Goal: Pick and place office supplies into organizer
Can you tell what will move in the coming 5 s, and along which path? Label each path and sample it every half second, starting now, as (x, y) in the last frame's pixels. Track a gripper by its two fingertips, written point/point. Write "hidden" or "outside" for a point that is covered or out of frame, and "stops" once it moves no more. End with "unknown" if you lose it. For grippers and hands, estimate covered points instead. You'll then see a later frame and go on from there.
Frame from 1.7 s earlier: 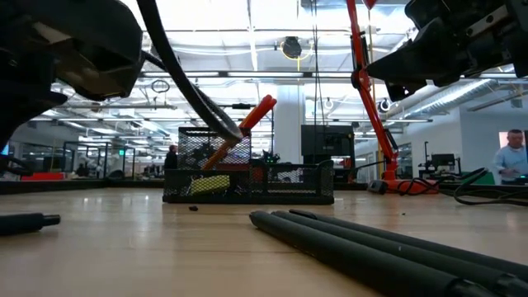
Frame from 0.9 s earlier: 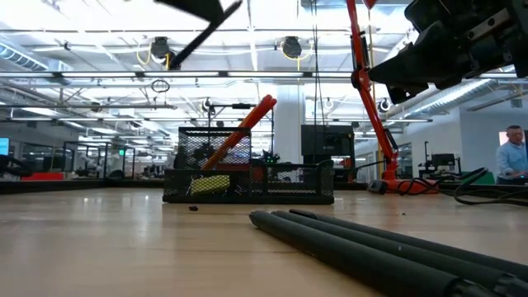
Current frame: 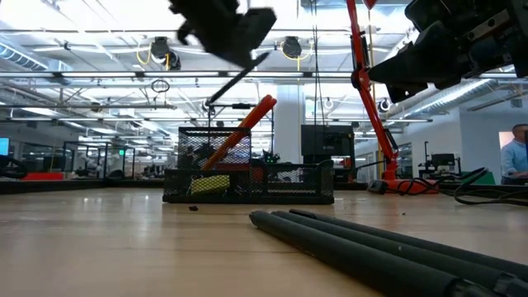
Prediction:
black pen: (238, 78) (251, 71) (234, 109) (224, 122) (220, 126) (217, 140) (218, 153) (218, 153) (218, 153) (218, 153) hidden
black pen: (359, 258) (359, 258) (359, 258) (359, 258) (359, 258) (359, 258) (359, 258) (359, 258) (359, 258) (359, 258) (318, 260)
black pen: (392, 250) (392, 250) (392, 250) (392, 250) (392, 250) (392, 250) (392, 250) (392, 250) (392, 250) (392, 250) (363, 254)
black pen: (411, 243) (411, 243) (411, 243) (411, 243) (411, 243) (411, 243) (411, 243) (411, 243) (411, 243) (411, 243) (391, 247)
robot's left gripper: (249, 66)/(250, 67) (261, 46)/(262, 46) (248, 92)/(249, 92) (237, 108)/(238, 108) (234, 110)/(234, 110) (232, 113)/(234, 111) (237, 82)/(238, 79) outside outside (476, 151)/(503, 142) (371, 226)/(389, 226)
robot's right gripper: (368, 73)/(367, 73) (370, 81)/(369, 82) (370, 84)/(370, 84) (370, 83)/(370, 83) (370, 83)/(370, 83) (370, 81)/(369, 82) (370, 81)/(369, 82) (370, 82)/(370, 82) (376, 81)/(375, 82) stops

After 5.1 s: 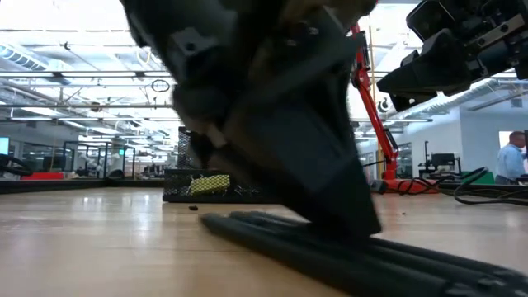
black pen: (312, 260) (206, 262) (206, 262) (206, 262) (104, 262) hidden hidden (65, 263) (63, 262) (62, 251) (62, 237)
black pen: (359, 254) (289, 257) (289, 257) (289, 257) (158, 261) hidden hidden (109, 265) (106, 264) (95, 258) (82, 250)
black pen: (388, 247) (322, 251) (322, 251) (322, 251) hidden hidden (476, 285) (466, 285) stops
robot's left gripper: (350, 235)/(367, 236) (315, 232)/(328, 236) (451, 143)/(476, 131) outside outside outside outside (466, 168)/outside outside outside outside

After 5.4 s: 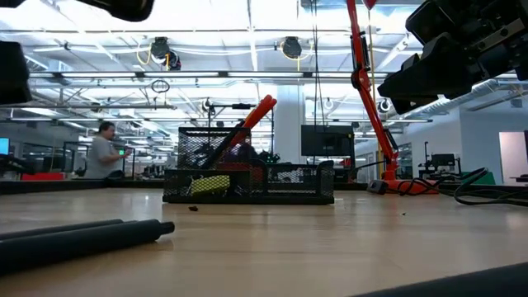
black pen: (50, 232) (51, 225) (62, 207) (66, 205) (69, 203) (70, 203) (70, 203) (70, 203) (79, 201) stops
black pen: (74, 244) (80, 234) (89, 210) (89, 208) (89, 206) (89, 205) (89, 205) (86, 205) (102, 205) (186, 124) (227, 37)
robot's left gripper: outside outside (67, 241)/(69, 250) (68, 220)/(70, 228) (158, 121)/(160, 123) (176, 146)/(184, 154) (157, 188)/(162, 203) (160, 218)/(162, 232) (157, 234)/(157, 235) (232, 140)/(232, 140) outside

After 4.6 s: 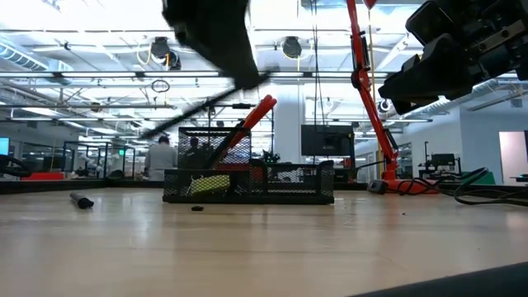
black pen: (206, 104) (233, 21) (240, 57) (224, 116) (211, 138) (210, 144) (217, 149) stops
robot's left gripper: (257, 89)/(259, 89) outside (261, 27)/(262, 26) (243, 86)/(243, 86) (230, 116)/(230, 115) (231, 120)/(232, 118) (237, 97)/(239, 86) (132, 91)/(118, 83) (115, 111)/(104, 109) (99, 129)/(78, 130) (108, 175)/(66, 187)
robot's right gripper: (378, 90)/(378, 91) (378, 88)/(377, 89) (382, 87)/(382, 87) (380, 81)/(379, 82) (379, 79)/(378, 79) (378, 79)/(378, 79) (379, 81)/(379, 81) (385, 95)/(384, 95) (396, 90)/(395, 91) (385, 73)/(384, 73) (381, 55)/(380, 56)

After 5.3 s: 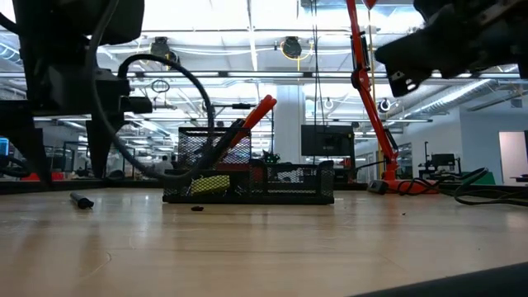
black pen: (81, 200) (81, 200) (81, 200) (84, 200) (91, 199) (151, 134) (223, 72) (228, 95) (213, 124) (213, 137) (216, 144)
robot's left gripper: (103, 179)/(55, 191) (104, 188)/(48, 196) (122, 191)/(70, 197) (108, 223)/(58, 230) (96, 226)/(88, 227) (149, 139)/(139, 138) (258, 10)/(255, 9) (242, 63)/(241, 61) (228, 107)/(228, 106) (228, 114)/(229, 113) (233, 128)/(234, 127)
robot's right gripper: (374, 52)/(374, 53) (367, 47)/(366, 47) (367, 47)/(366, 47) (366, 48)/(366, 49) (366, 48)/(366, 48) (366, 44)/(365, 44) (365, 34)/(365, 34) (366, 35)/(366, 36) (365, 28)/(364, 28) stops

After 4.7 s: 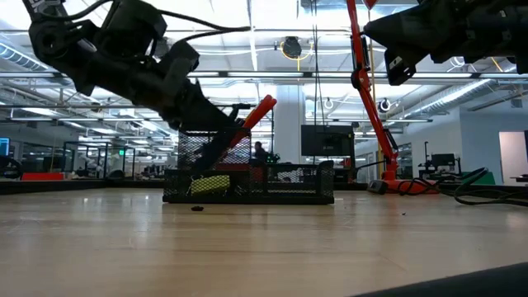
black pen: (466, 285) (466, 285) (466, 285) (466, 285) (466, 285) (466, 285) (466, 285) (466, 285) (392, 278) (268, 267) (196, 262)
robot's left gripper: (231, 120)/(232, 119) (234, 126)/(234, 125) (233, 123)/(236, 120) (249, 74)/(247, 66) outside (242, 22)/(242, 21) (207, 1)/outside (204, 15)/(202, 13) (203, 22)/(200, 20) (200, 29)/(196, 26) (195, 41)/(195, 41)
robot's right gripper: (365, 27)/(364, 28) (365, 27)/(364, 27) (365, 28)/(364, 29) (365, 32)/(365, 32) (363, 35)/(363, 35) (417, 17)/(417, 17) outside outside (512, 294)/(512, 294) (288, 191)/(288, 191) (368, 249)/(368, 249)

